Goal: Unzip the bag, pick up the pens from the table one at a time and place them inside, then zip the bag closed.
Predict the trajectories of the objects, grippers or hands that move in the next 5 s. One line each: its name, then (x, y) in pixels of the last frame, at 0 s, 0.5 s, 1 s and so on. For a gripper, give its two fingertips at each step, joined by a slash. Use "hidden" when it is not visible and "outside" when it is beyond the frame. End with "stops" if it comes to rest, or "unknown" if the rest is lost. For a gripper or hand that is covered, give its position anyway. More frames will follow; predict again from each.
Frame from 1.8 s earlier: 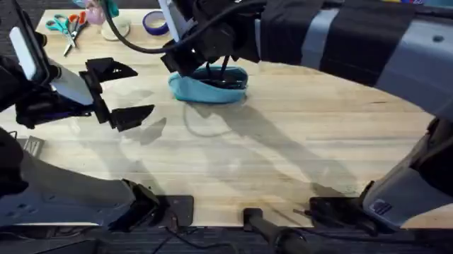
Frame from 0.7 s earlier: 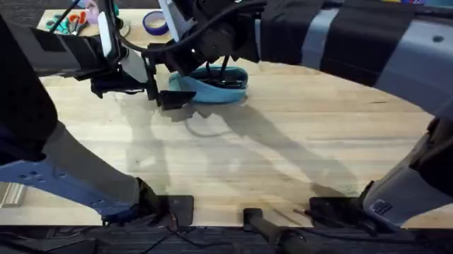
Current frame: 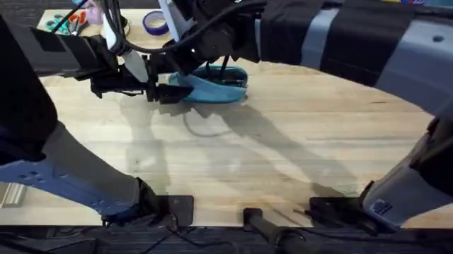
robot's left gripper: (188, 72)/(193, 86) (190, 79)/(190, 80) (190, 79)/(190, 80) (190, 79)/(190, 79) (190, 79)/(190, 79) (190, 79)/(190, 79) (186, 66)/(194, 91) (187, 68)/(194, 93) (168, 64)/(179, 91) (155, 63)/(166, 95) (149, 63)/(161, 95)
robot's right gripper: (173, 60)/(173, 60) (175, 61)/(175, 61) (196, 59)/(196, 59) (223, 54)/(223, 54) (242, 48)/(242, 48) (235, 42)/(270, 30) (225, 49)/(260, 34) (225, 49)/(260, 34) (225, 49)/(260, 34) (214, 59)/(250, 49) (181, 80)/(221, 70)

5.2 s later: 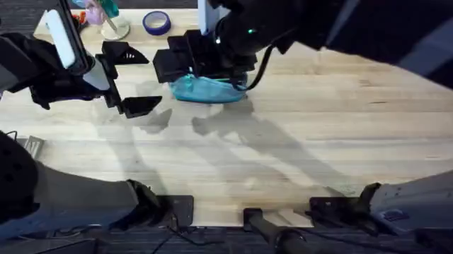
robot's left gripper: (149, 63)/(161, 95) (149, 63)/(161, 95) (149, 63)/(161, 95) (149, 63)/(161, 95) (149, 63)/(161, 95) (149, 63)/(161, 95) (150, 63)/(161, 95) (149, 63)/(161, 95) (151, 63)/(163, 95) (157, 63)/(168, 95) (168, 65)/(178, 94)
robot's right gripper: (174, 76)/(215, 71) (165, 90)/(203, 89) (164, 90)/(199, 87) (162, 80)/(197, 79) (169, 79)/(197, 78) (183, 79)/(190, 79) (187, 79)/(187, 79) (183, 70)/(184, 70) (187, 67)/(187, 67) stops

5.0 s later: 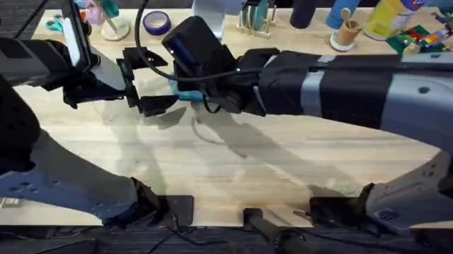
robot's left gripper: (168, 65)/(178, 94) (177, 64)/(185, 92) (181, 77)/(181, 78) (181, 78)/(181, 78) (183, 77)/(183, 77) (184, 76)/(184, 77) (184, 77)/(184, 77) (183, 77)/(183, 77) (183, 77)/(183, 77) (183, 77)/(183, 77) (180, 69)/(185, 85)
robot's right gripper: (189, 66)/(189, 66) (189, 66)/(189, 66) (188, 67)/(188, 67) (195, 68)/(195, 68) (205, 65)/(205, 65) (230, 57)/(230, 57) (267, 52)/(267, 52) (297, 56)/(297, 56) (292, 67)/(301, 70) (269, 61)/(301, 64) (273, 41)/(312, 42)

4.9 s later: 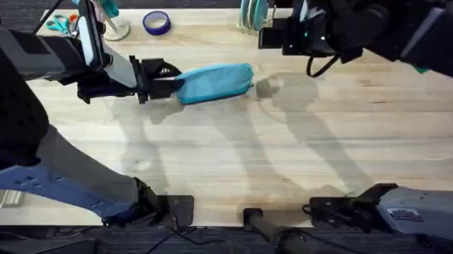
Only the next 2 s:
robot's left gripper: (183, 76)/(184, 79) (177, 62)/(186, 92) (170, 54)/(180, 86) (134, 47)/(161, 73) (117, 64)/(153, 74)
robot's right gripper: (273, 42)/(311, 43) (273, 42)/(312, 42) (271, 46)/(309, 40) (264, 68)/(302, 52) (299, 69)/(342, 57)

